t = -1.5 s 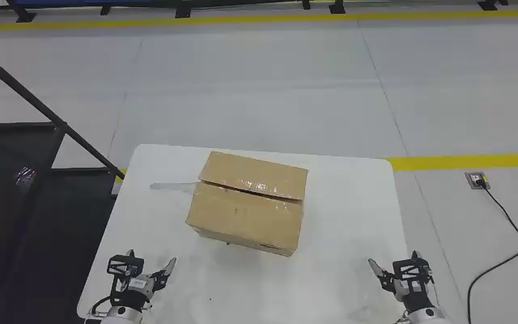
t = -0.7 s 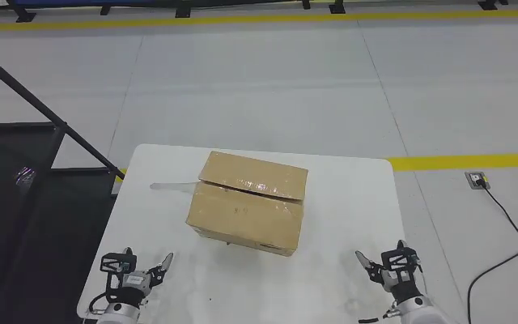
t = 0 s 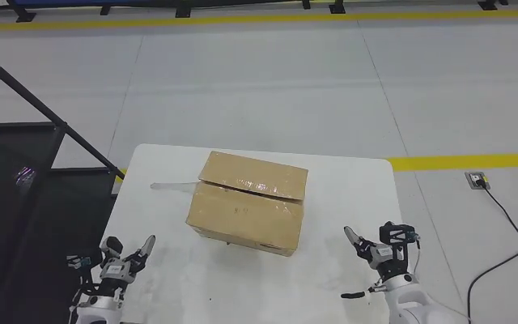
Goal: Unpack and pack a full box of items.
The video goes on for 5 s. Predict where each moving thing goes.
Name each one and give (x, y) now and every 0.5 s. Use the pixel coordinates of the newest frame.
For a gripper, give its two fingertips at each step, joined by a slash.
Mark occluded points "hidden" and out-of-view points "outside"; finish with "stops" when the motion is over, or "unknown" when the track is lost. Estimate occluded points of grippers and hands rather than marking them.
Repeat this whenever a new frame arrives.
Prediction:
robot's left gripper: (110, 239)/(156, 237) (140, 218)/(180, 217) (158, 212)/(197, 214) (155, 215)/(194, 217) (141, 218)/(180, 218) (144, 214)/(184, 222) (146, 215)/(187, 225) (160, 224)/(199, 245) (166, 226)/(204, 248) stops
robot's right gripper: (342, 229)/(388, 225) (322, 219)/(352, 213) (323, 215)/(350, 210) (319, 210)/(331, 200) (310, 212)/(310, 200) (316, 264)/(297, 232) (291, 317)/(289, 270) (285, 289)/(284, 255) (290, 217)/(288, 220) (293, 202)/(287, 214) (291, 171)/(287, 189)

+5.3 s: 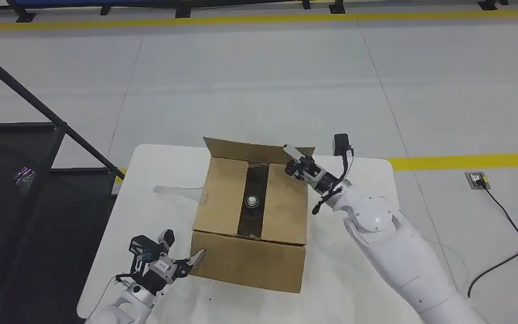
robot's left gripper: (167, 230)/(206, 252) (166, 231)/(205, 252) (164, 232)/(202, 254) (124, 224)/(169, 233) (148, 210)/(191, 219) (164, 213)/(205, 228) (150, 217)/(194, 229) (152, 222)/(197, 244) (169, 216)/(214, 242) (145, 205)/(194, 220) (120, 212)/(170, 218)
robot's right gripper: (286, 145)/(290, 164) (276, 126)/(294, 147) (272, 123)/(286, 145) (241, 167)/(252, 176) (241, 184)/(251, 189) (238, 178)/(257, 188) (229, 175)/(249, 188) (228, 162)/(238, 180) (204, 166)/(212, 181) (200, 170)/(203, 187) (217, 164)/(215, 180)

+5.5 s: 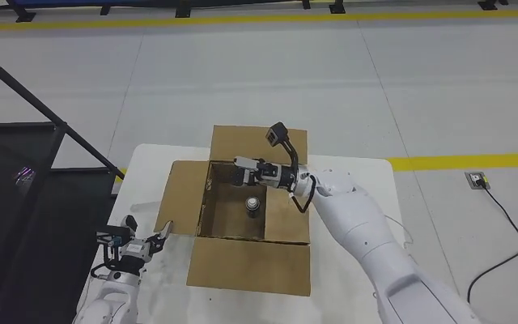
robot's left gripper: (127, 217)/(174, 223) (124, 222)/(171, 226) (101, 217)/(157, 220) (131, 204)/(186, 217) (134, 204)/(190, 218) (210, 207)/(252, 228) (248, 216)/(280, 226) (262, 217)/(287, 221) (271, 209)/(290, 213) (294, 203)/(314, 213) (318, 208)/(345, 218)
robot's right gripper: (237, 159)/(231, 174) (234, 159)/(232, 177) (229, 178)/(232, 189) (252, 178)/(250, 183) (254, 178)/(251, 182) (283, 192)/(277, 177) (327, 217)/(319, 201) (334, 216)/(325, 201) (332, 210)/(323, 195) (370, 212)/(359, 191) (405, 232)/(388, 215)

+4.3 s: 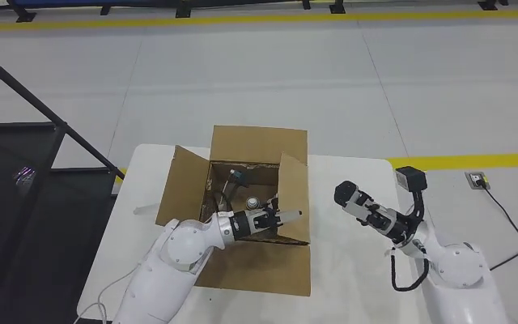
clear bottle with white cap: hidden hidden (279, 201) hidden (279, 201) (279, 201) (278, 199) (277, 196) (276, 193) (298, 178) (352, 178)
robot's left gripper: (283, 205)/(300, 213) (312, 205)/(334, 216) (324, 211)/(356, 223) (319, 195)/(350, 209) (237, 168)/(262, 183) (142, 174)/(156, 179) (134, 180)/(145, 180) stops
robot's right gripper: (346, 207)/(337, 187) (402, 229)/(386, 208) (405, 232)/(388, 215) (391, 228)/(391, 203) (324, 207)/(345, 175) (265, 213)/(292, 182) (258, 215)/(288, 188) (262, 213)/(288, 193) (271, 196)/(278, 192) (279, 181)/(286, 177) (376, 173)/(386, 174)

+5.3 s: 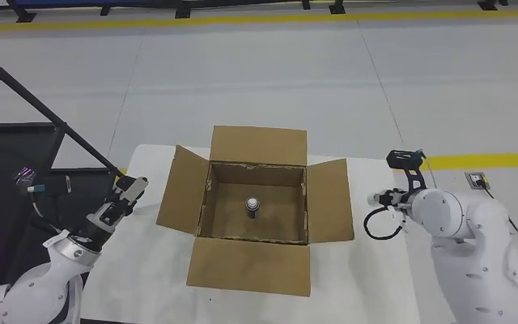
dark bottle with silver cap: (253, 207) (253, 207) (253, 207) (253, 207) (253, 207) (253, 207) (253, 207) (243, 195) (254, 184) (340, 200) (380, 238)
clear bottle with white cap: (380, 199) (375, 210) (372, 216) stops
robot's left gripper: (134, 180)/(145, 180) (134, 180)/(145, 180) (134, 180)/(145, 180) (134, 180)/(145, 180) (134, 180)/(145, 180) (120, 187)/(129, 184) stops
robot's right gripper: (378, 196)/(387, 197) (365, 208)/(373, 209) (355, 211)/(380, 214) (357, 196)/(404, 203) (296, 171)/(342, 148) (234, 221)/(265, 192) (239, 216)/(264, 194) (236, 201)/(244, 194) (231, 185)/(242, 179) (346, 191)/(361, 190) (382, 251)/(396, 255)

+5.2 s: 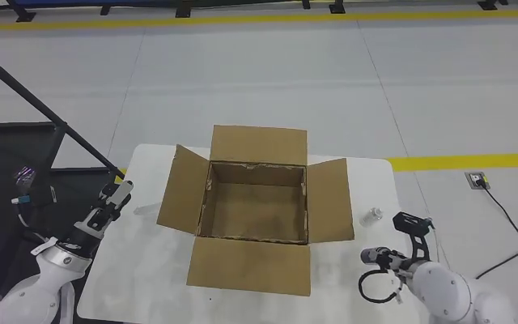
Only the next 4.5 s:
brown cardboard box: (254, 207) (254, 207) (254, 207) (254, 207) (254, 207) (250, 206) (243, 205) (237, 204) stops
robot's right gripper: (373, 254)/(385, 258) (365, 246)/(377, 250) (355, 244)/(389, 256) (374, 218)/(425, 237) (341, 187)/(373, 198) (312, 186)/(340, 194) (297, 184)/(327, 189) (306, 178)/(339, 182) (311, 185)/(342, 185) (317, 203)/(360, 188)

